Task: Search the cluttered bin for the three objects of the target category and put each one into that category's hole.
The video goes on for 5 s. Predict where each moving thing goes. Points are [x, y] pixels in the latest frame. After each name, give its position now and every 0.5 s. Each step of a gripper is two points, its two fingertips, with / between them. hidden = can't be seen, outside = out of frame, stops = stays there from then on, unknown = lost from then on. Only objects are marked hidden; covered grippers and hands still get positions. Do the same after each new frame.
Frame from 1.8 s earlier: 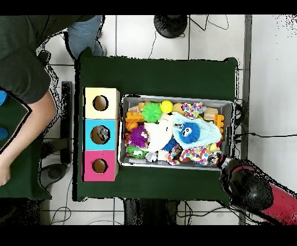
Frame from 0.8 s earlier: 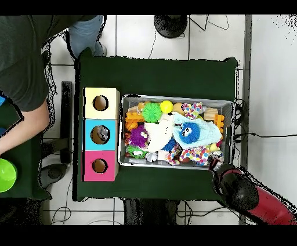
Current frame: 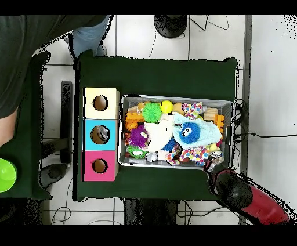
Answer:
crumpled silver foil ball: [215, 158] [215, 158] [215, 158] [215, 158] [215, 158] [215, 158] [217, 156] [217, 154] [218, 152] [219, 150] [212, 141]
gripper: [208, 161]/[216, 165] [208, 161]/[216, 165] [209, 161]/[216, 165] [209, 161]/[217, 165] [209, 161]/[217, 165] [210, 161]/[217, 165] [215, 157]/[222, 162] [217, 154]/[224, 159] [218, 153]/[221, 155] [220, 152]/[223, 154] [215, 145]/[218, 146]

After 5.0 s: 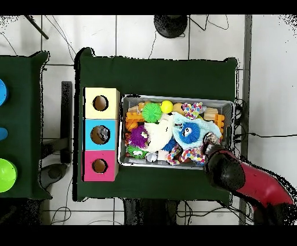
crumpled silver foil ball: [211, 140] [198, 133] [198, 126] [195, 119] [183, 117] [180, 110] stops
gripper: [211, 142]/[214, 143] [199, 137]/[202, 138] [202, 128]/[205, 128] [196, 122]/[199, 123] [183, 122]/[184, 122] [178, 123]/[178, 123] [167, 127]/[167, 127] [168, 129]/[168, 129] [169, 131]/[169, 131] stops

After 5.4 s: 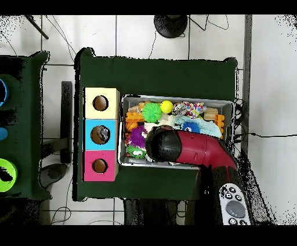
gripper: [170, 131]/[170, 131] [178, 120]/[178, 120] [194, 98]/[194, 98] [204, 80]/[204, 80] [205, 72]/[205, 72] [202, 70]/[202, 70] [192, 69]/[192, 69] [181, 69]/[193, 71] [177, 78]/[188, 80] [181, 84]/[192, 86] [181, 87]/[192, 89]

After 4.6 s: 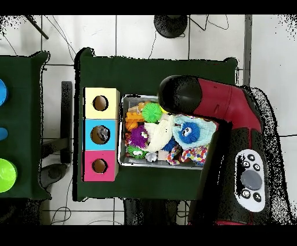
gripper: [181, 85]/[192, 87] [181, 87]/[192, 90] [183, 87]/[193, 91] [185, 86]/[194, 92] [184, 89]/[193, 95] [186, 92]/[194, 98] [188, 95]/[196, 101] [186, 96]/[194, 101] [180, 96]/[188, 101] [179, 97]/[187, 102] [179, 99]/[187, 104]

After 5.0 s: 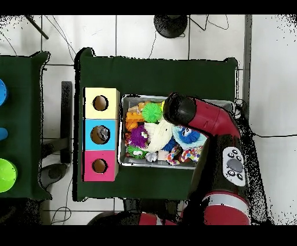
gripper: [179, 99]/[187, 104] [177, 99]/[185, 104] [177, 98]/[185, 103] [177, 98]/[185, 103] [179, 97]/[187, 102] [182, 100]/[190, 106] [180, 109]/[188, 114] [178, 115]/[185, 120] [177, 116]/[184, 121] [175, 119]/[183, 124] [174, 121]/[181, 125]

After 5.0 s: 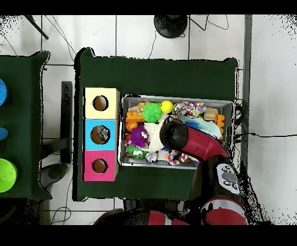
gripper: [174, 121]/[181, 125] [174, 121]/[181, 126] [178, 120]/[185, 125] [184, 120]/[184, 120] [185, 117]/[185, 117] [182, 114]/[189, 119] [182, 114]/[189, 119] [183, 111]/[190, 117] [186, 106]/[193, 112] [192, 102]/[197, 109] [192, 106]/[196, 115]

